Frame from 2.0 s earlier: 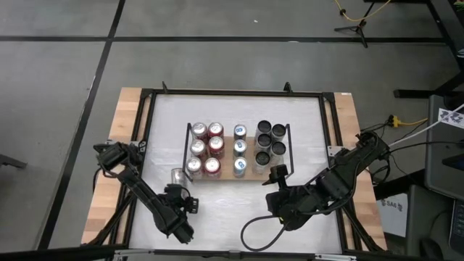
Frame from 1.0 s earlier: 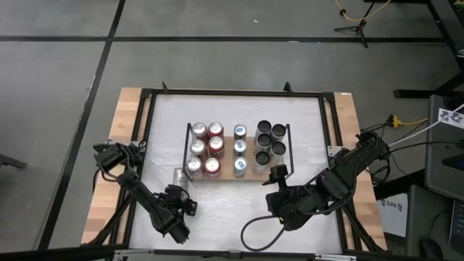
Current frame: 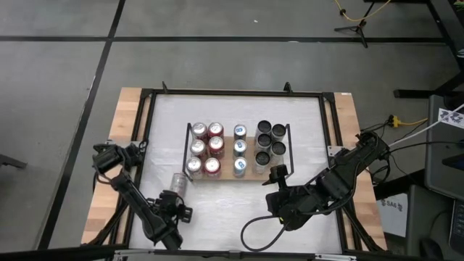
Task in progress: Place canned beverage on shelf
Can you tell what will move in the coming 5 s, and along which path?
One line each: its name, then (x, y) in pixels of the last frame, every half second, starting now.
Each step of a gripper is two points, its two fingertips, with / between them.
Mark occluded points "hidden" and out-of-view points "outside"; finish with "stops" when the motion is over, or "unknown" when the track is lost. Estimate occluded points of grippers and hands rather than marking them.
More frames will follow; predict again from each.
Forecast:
silver can with black top: (178, 188) (181, 201) (188, 206) (192, 207) (192, 207) (191, 206) (191, 206) (191, 205) (192, 205) (195, 206) (196, 206)
robot's left gripper: (169, 200)/(180, 203) (173, 214)/(183, 218) (178, 217)/(187, 224) (180, 213)/(189, 223) (179, 214)/(188, 223) (179, 214)/(188, 223) (179, 214)/(188, 223) (179, 213)/(189, 223) (182, 209)/(194, 219) (188, 204)/(200, 213) (190, 206)/(201, 215)
robot's right gripper: (268, 208)/(263, 184) (265, 211)/(260, 187) (258, 219)/(253, 193) stops

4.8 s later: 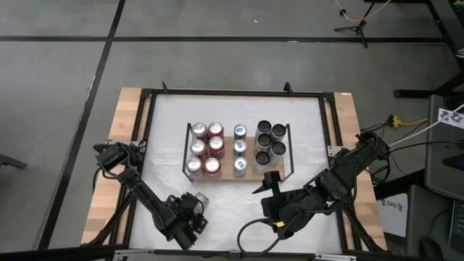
silver can with black top: (195, 206) (197, 206) (212, 204) (228, 205) (234, 203) (236, 202) (237, 202) (238, 201) stops
robot's left gripper: (189, 204)/(201, 213) (192, 206)/(201, 213) (206, 203)/(214, 210) (226, 201)/(232, 213) (236, 195)/(241, 207) (239, 195)/(244, 208) (240, 194)/(246, 206) (243, 192)/(249, 205) (244, 191)/(250, 204) (245, 190)/(251, 205) (247, 192)/(253, 207)
robot's right gripper: (258, 219)/(253, 193) (258, 219)/(253, 193) (258, 219)/(253, 193) (251, 214)/(250, 189) (244, 213)/(244, 190) (249, 209)/(250, 186) (249, 209)/(249, 186) (247, 211)/(247, 188) (250, 209)/(249, 192) stops

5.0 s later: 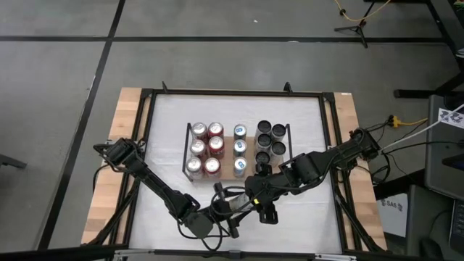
silver can with black top: (241, 201) (246, 202) (252, 197) (261, 184) (269, 174) (272, 174) (276, 171) (279, 168) stops
robot's right gripper: (251, 209)/(251, 194) (252, 210)/(251, 195) (263, 204)/(262, 190) (275, 191)/(275, 177) (274, 186)/(274, 172) (278, 182)/(278, 168) (287, 180)/(288, 166) (283, 175)/(284, 162) (281, 171)/(282, 158) stops

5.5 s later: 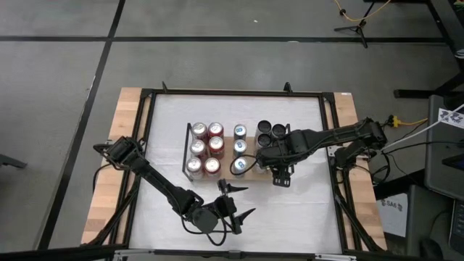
robot's left gripper: (249, 188)/(256, 208) (249, 188)/(256, 208) (249, 187)/(255, 207) (232, 162)/(241, 183) (172, 107)/(179, 125) (159, 105)/(162, 114) (171, 122)/(171, 122) (176, 123)/(176, 123) (175, 122)/(175, 122) (181, 123)/(181, 123) (184, 127)/(184, 127)
robot's right gripper: (277, 173)/(279, 157) (279, 172)/(282, 156) (279, 168)/(281, 151) (300, 146)/(303, 128) (321, 132)/(324, 114) (316, 130)/(318, 120) (303, 140)/(303, 139) (299, 145)/(299, 144) (298, 148)/(298, 148) (294, 153)/(294, 153) (298, 154)/(298, 153)

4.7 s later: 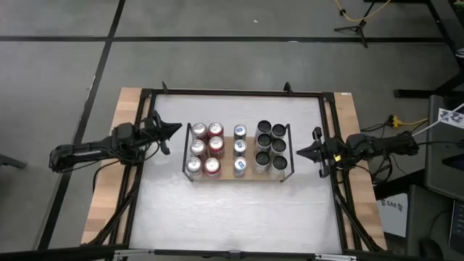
robot's left gripper: (183, 125)/(183, 125) (185, 129)/(185, 129) (185, 129)/(185, 129) (185, 129)/(185, 129) (185, 129)/(185, 129) (185, 129)/(185, 129) (183, 134)/(183, 134) (183, 136)/(183, 136) stops

